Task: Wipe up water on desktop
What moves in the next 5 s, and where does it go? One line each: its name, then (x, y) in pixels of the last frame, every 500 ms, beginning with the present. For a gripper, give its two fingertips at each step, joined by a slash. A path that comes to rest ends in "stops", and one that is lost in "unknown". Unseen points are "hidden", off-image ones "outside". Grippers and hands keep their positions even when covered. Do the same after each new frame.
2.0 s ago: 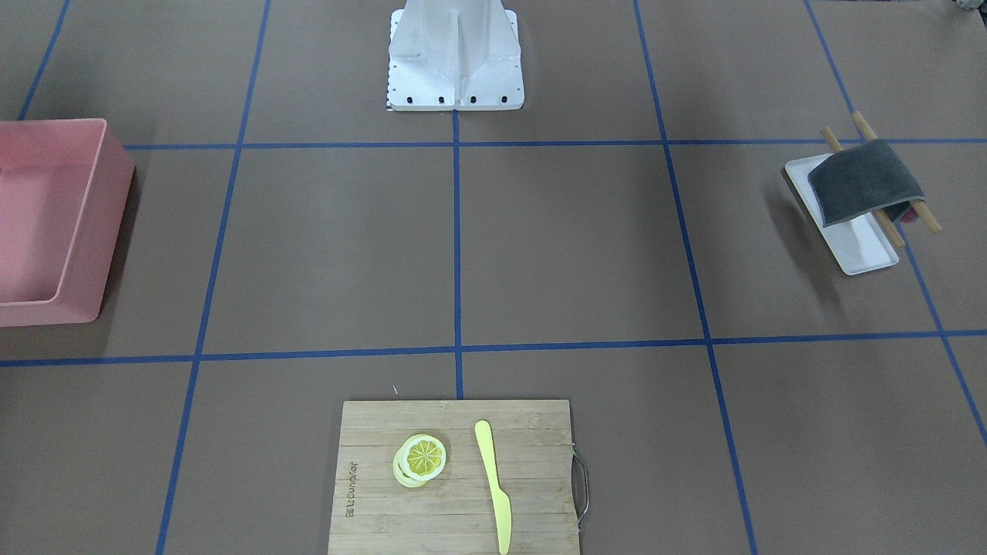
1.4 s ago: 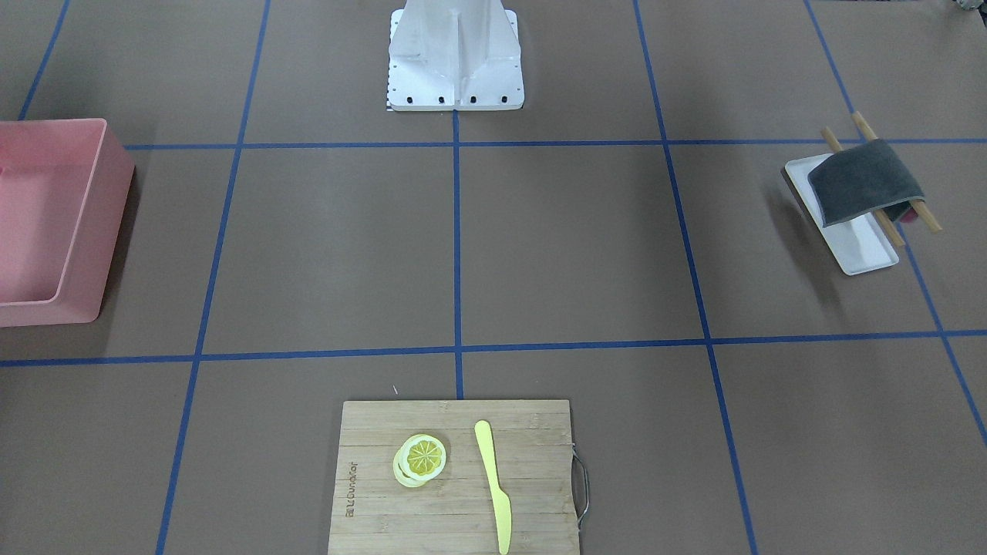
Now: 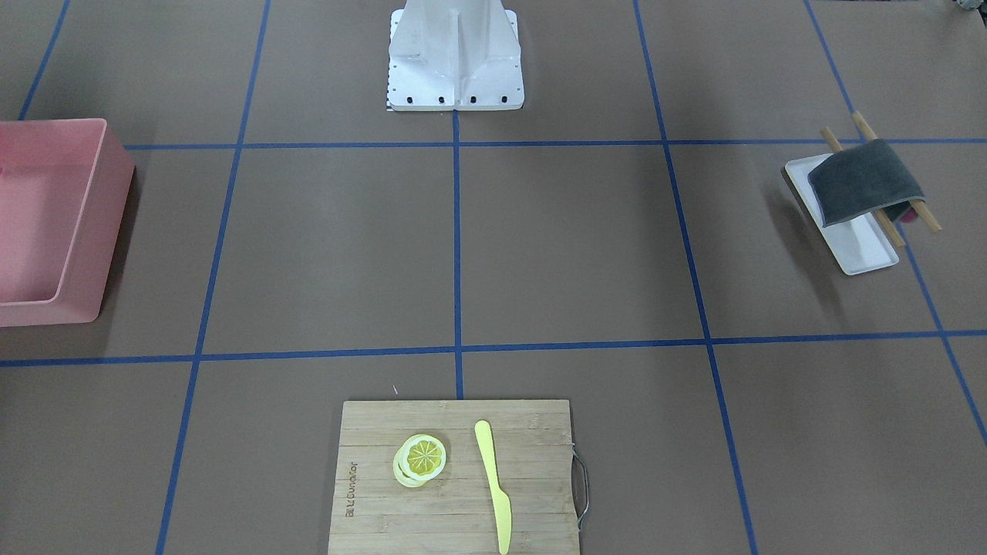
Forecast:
robot's left gripper: outside outside outside/(943, 185) (954, 186)/(905, 189) (927, 188)/(885, 191) (920, 186)/(888, 190) (907, 187)/(897, 188) (906, 186)/(896, 187) (907, 186)/(896, 187) (910, 183)/(894, 185) (903, 179)/(901, 179)

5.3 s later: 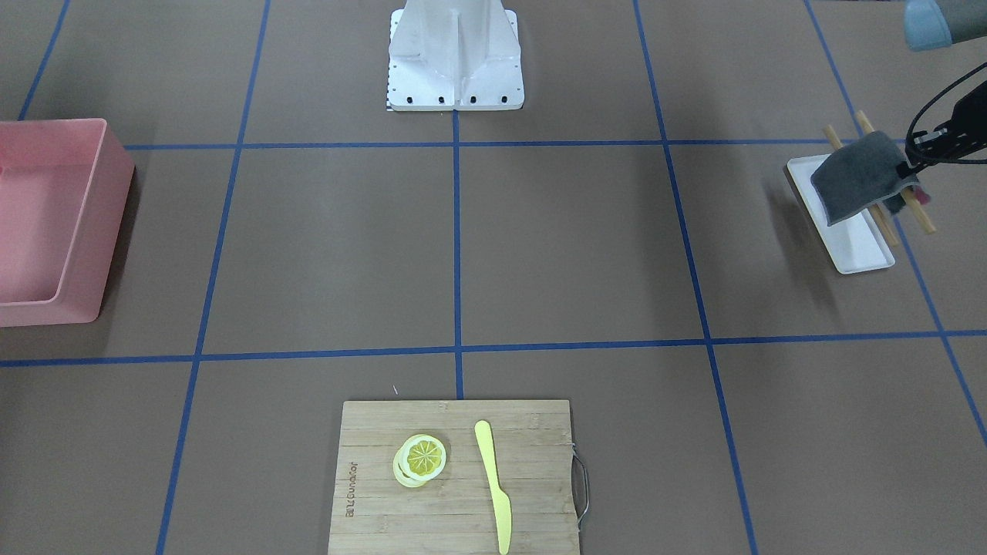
gray and pink cloth: (862, 177) (831, 178) (738, 184) (603, 194) (527, 192) (485, 185) (443, 177) (436, 172) (435, 168) (423, 167) (402, 168)
robot's left gripper: (902, 174)/(900, 175) (879, 170)/(878, 170) (777, 169)/(776, 169) (625, 181)/(623, 181) (522, 180)/(520, 181) (467, 169)/(465, 170) (448, 162)/(446, 163) (443, 150)/(441, 150) (441, 146)/(439, 146) (447, 139)/(436, 142) (523, 126)/(477, 140)
robot's right gripper: outside outside outside (134, 162)/(69, 188) (348, 147)/(283, 165) (434, 119)/(373, 144) (448, 112)/(391, 137) (442, 121)/(405, 138) (429, 130)/(420, 134) (430, 125)/(427, 126) (419, 128)/(416, 129)

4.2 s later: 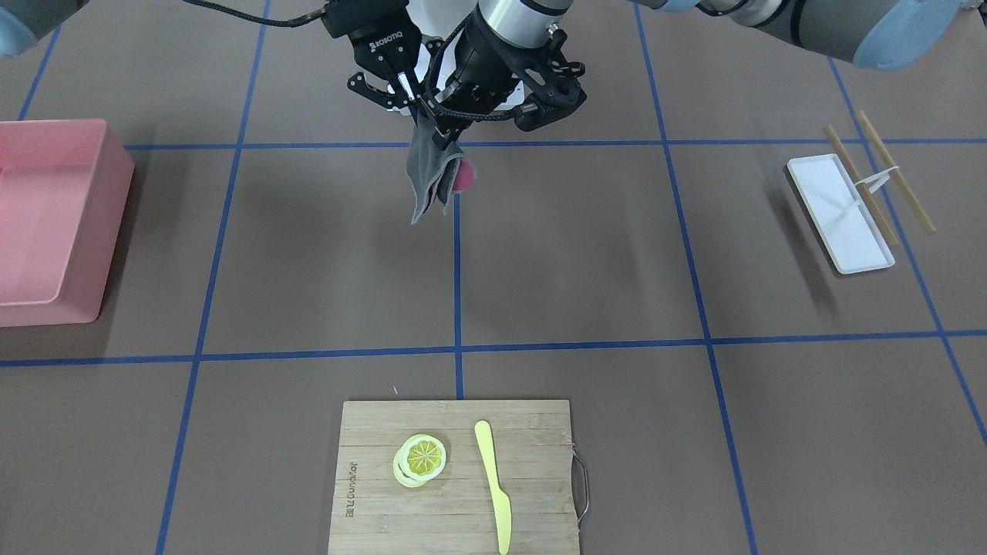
gray and pink cloth: (435, 166) (414, 167) (394, 168) (379, 177) (365, 189) (352, 201) (367, 209) (381, 209) (395, 208) (408, 207) (333, 205)
robot's left gripper: (441, 144)/(439, 144) (467, 131)/(442, 138) (551, 131)/(506, 147) (584, 149)/(539, 163) (606, 162)/(559, 176) (711, 182)/(665, 193) (871, 182)/(826, 188) (970, 183)/(918, 184) outside/(966, 185) outside outside
robot's right gripper: (428, 130)/(425, 131) (427, 124)/(424, 126) (403, 136)/(400, 137) (312, 159)/(309, 159) (222, 181)/(219, 181) (368, 187)/(365, 186) (420, 189)/(417, 189) (274, 192)/(271, 191) (288, 193)/(285, 193) (417, 181)/(415, 181) (371, 188)/(369, 188)

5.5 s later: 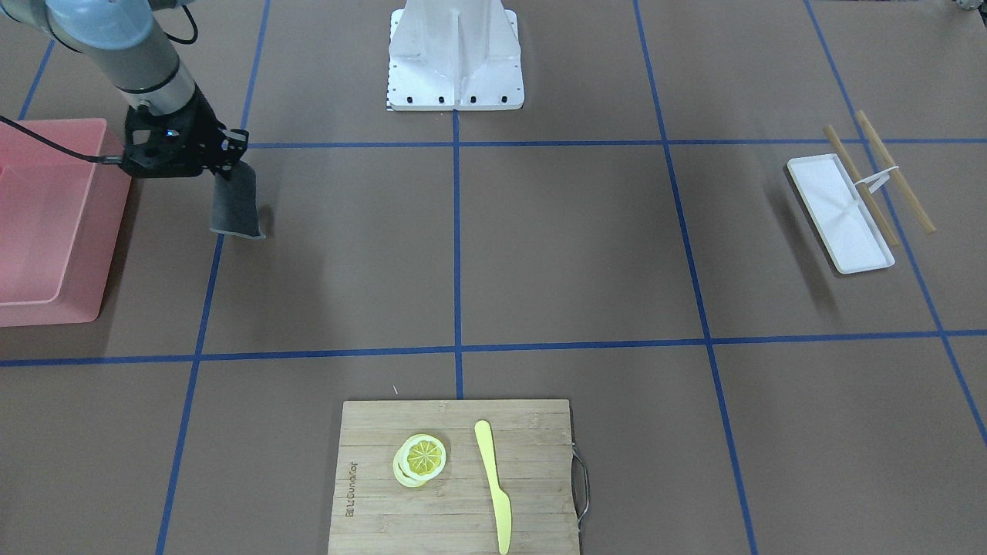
gray and pink cloth: (236, 202) (164, 211) (93, 220) (35, 227) stops
robot's right gripper: (227, 178)/(223, 178) (77, 141)/(73, 141) outside outside outside outside outside outside outside outside outside

